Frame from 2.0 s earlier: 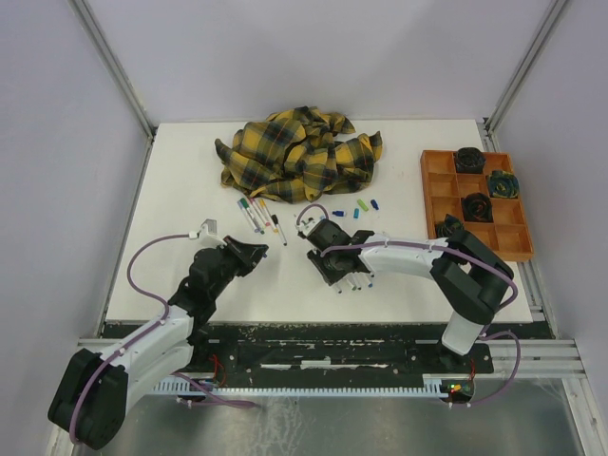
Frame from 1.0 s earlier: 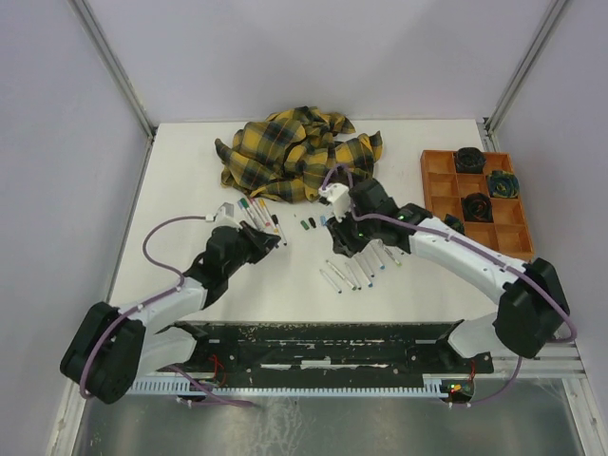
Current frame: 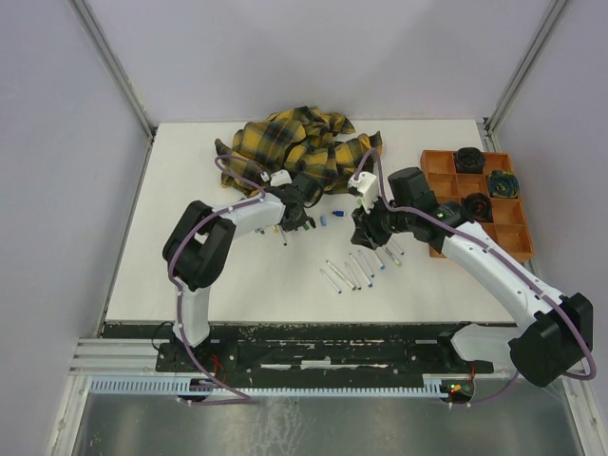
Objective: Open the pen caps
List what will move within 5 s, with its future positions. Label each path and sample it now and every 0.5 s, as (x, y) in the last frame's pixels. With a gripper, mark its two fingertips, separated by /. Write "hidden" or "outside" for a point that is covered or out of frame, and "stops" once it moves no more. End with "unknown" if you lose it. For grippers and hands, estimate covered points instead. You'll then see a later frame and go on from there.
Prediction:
white pen with black tip: (280, 232) (280, 232) (280, 232) (280, 232) (280, 232) (280, 232) (279, 233) (280, 232) (289, 230) (317, 232) (332, 240)
black pen cap: hidden hidden hidden hidden hidden hidden hidden hidden (288, 210) (316, 210) (329, 219)
robot's left gripper: (294, 224)/(294, 224) (293, 225)/(295, 225) (292, 227)/(296, 225) (291, 224)/(296, 222) (280, 225)/(285, 223) (278, 231)/(282, 230) (280, 236)/(281, 235) (279, 237)/(279, 237) (288, 230)/(288, 230) (319, 234)/(319, 234) (334, 244)/(334, 244)
robot's right gripper: (352, 240)/(358, 231) (352, 240)/(358, 231) (352, 240)/(358, 231) (352, 240)/(358, 232) (352, 240)/(358, 232) (353, 240)/(358, 231) (353, 240)/(358, 231) (352, 240)/(357, 232) (347, 251)/(351, 242) (346, 249)/(348, 239) (342, 243)/(342, 234)

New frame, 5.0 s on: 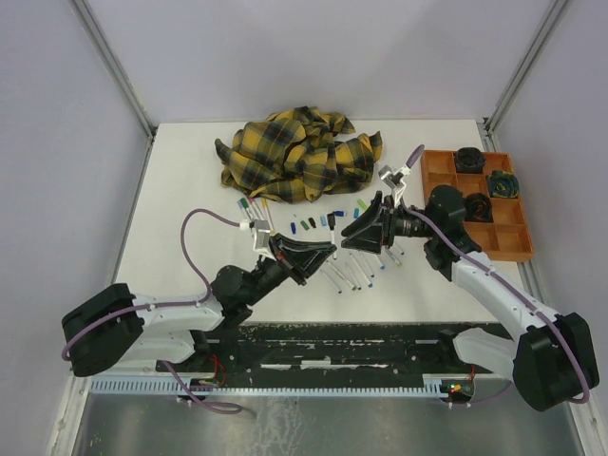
white pen with black tip: (333, 240) (341, 244) (344, 245) (344, 246) (345, 250) (347, 255) (348, 257) (346, 258) (341, 259) stops
black pen cap: (331, 219) (338, 223) (343, 224) (341, 226) (339, 230) (339, 237) (340, 240) (340, 240) hidden hidden hidden
robot's left gripper: (335, 244)/(335, 244) (342, 247)/(342, 247) (347, 247)/(347, 247) (347, 247)/(347, 247) (327, 239)/(340, 258) (326, 225)/(336, 237) (341, 233)/(345, 237) (345, 235)/(345, 235) (332, 213)/(332, 213) (293, 168)/(293, 168) (287, 223)/(287, 223)
robot's right gripper: (342, 242)/(342, 232) (342, 237)/(341, 224) (340, 238)/(339, 232) (338, 240)/(338, 240) (338, 245)/(338, 245) (340, 254)/(340, 254) (341, 257)/(341, 257) (340, 256)/(340, 256) (334, 244)/(334, 244) (334, 259)/(334, 259) (335, 262)/(335, 262)

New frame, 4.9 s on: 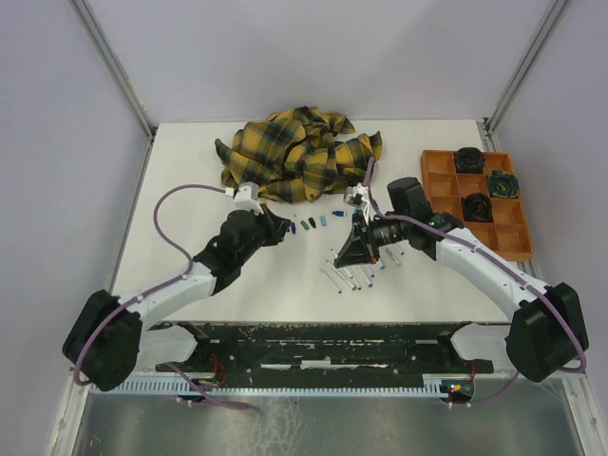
white pen with black tip: (341, 263) (342, 265) (342, 265) (339, 267) (332, 274) (328, 280) (326, 284) stops
robot's left gripper: (287, 221)/(287, 221) (287, 232)/(287, 232) (283, 231)/(284, 231) (279, 232)/(286, 230) (267, 219)/(277, 217) (260, 232)/(270, 230) (260, 232)/(270, 231) (261, 236)/(272, 235) (256, 240)/(269, 238) (261, 227)/(277, 225) (262, 207)/(270, 206)
robot's right gripper: (335, 262)/(335, 262) (336, 263)/(336, 263) (336, 264)/(336, 264) (335, 265)/(335, 265) (324, 274)/(324, 274) (320, 284)/(320, 284) (323, 284)/(323, 284) (319, 285)/(324, 281) (317, 279)/(323, 273) (344, 247)/(348, 237) (363, 244)/(366, 234)

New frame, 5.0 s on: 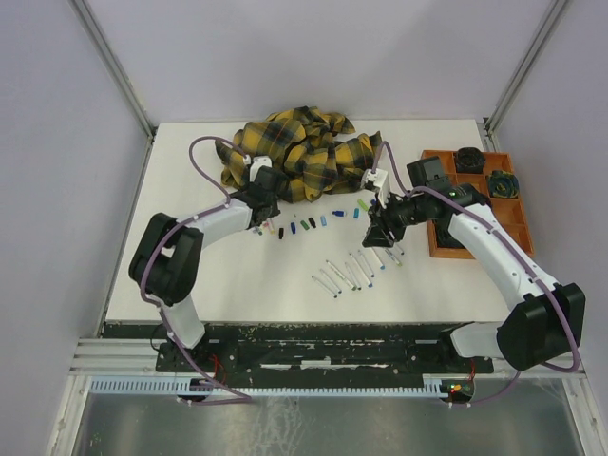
white pen with yellow tip: (269, 218) (269, 218) (267, 218) (263, 214) (291, 224) (307, 231) (322, 231) (331, 226) (334, 230) (334, 233) (335, 235)
yellow pen cap: hidden hidden hidden hidden (293, 199) (303, 205) (317, 206) (327, 202) (330, 206) (329, 209) (328, 211)
robot's left gripper: (261, 208)/(268, 207) (263, 213)/(270, 212) (266, 215)/(267, 215) (264, 208)/(264, 208) (290, 217)/(291, 217) (307, 225)/(307, 225) (321, 225)/(321, 225) (332, 221)/(332, 222) (334, 224)/(334, 224) (316, 218)/(329, 220) (321, 214)/(331, 214)
robot's right gripper: (363, 243)/(367, 233) (363, 243)/(367, 233) (363, 244)/(366, 234) (357, 247)/(359, 238) (348, 256)/(346, 247) (345, 247)/(344, 238) (332, 243)/(333, 233) (325, 247)/(325, 239) (325, 243)/(325, 243) (326, 246)/(326, 245) (327, 249)/(327, 249)

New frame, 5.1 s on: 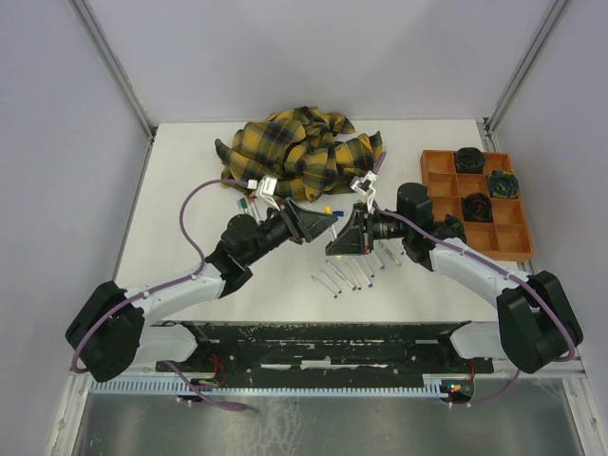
white pen with yellow tip: (335, 236) (335, 237) (334, 236) (321, 248) (310, 268) (308, 282) stops
robot's left gripper: (328, 216)/(336, 217) (332, 211)/(336, 212) (333, 209)/(333, 209) (285, 136)/(285, 136) (256, 159)/(256, 159) (246, 234)/(246, 234) (242, 242)/(242, 242) stops
robot's right gripper: (326, 249)/(326, 249) (327, 251)/(327, 250) (325, 251)/(325, 250) (313, 262)/(313, 261) (311, 284)/(311, 283) (305, 299)/(306, 298) (315, 294)/(317, 293) (313, 293)/(315, 292) (310, 294)/(316, 290) (311, 293)/(318, 288) (308, 284)/(314, 279)

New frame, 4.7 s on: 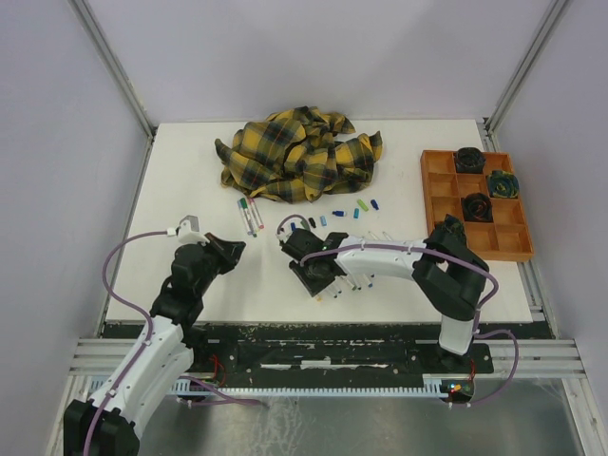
robot's left gripper: (241, 243)/(241, 243) (246, 243)/(246, 243) (264, 231)/(264, 231) (271, 225)/(271, 225) (271, 230)/(272, 230) (269, 232)/(275, 232) (261, 215)/(266, 214) (258, 210)/(263, 209) (255, 214)/(260, 213) (256, 218)/(259, 217) (255, 221)/(255, 221)
robot's right gripper: (312, 292)/(319, 287) (307, 273)/(311, 269) (324, 268)/(327, 260) (334, 260)/(337, 251) stops

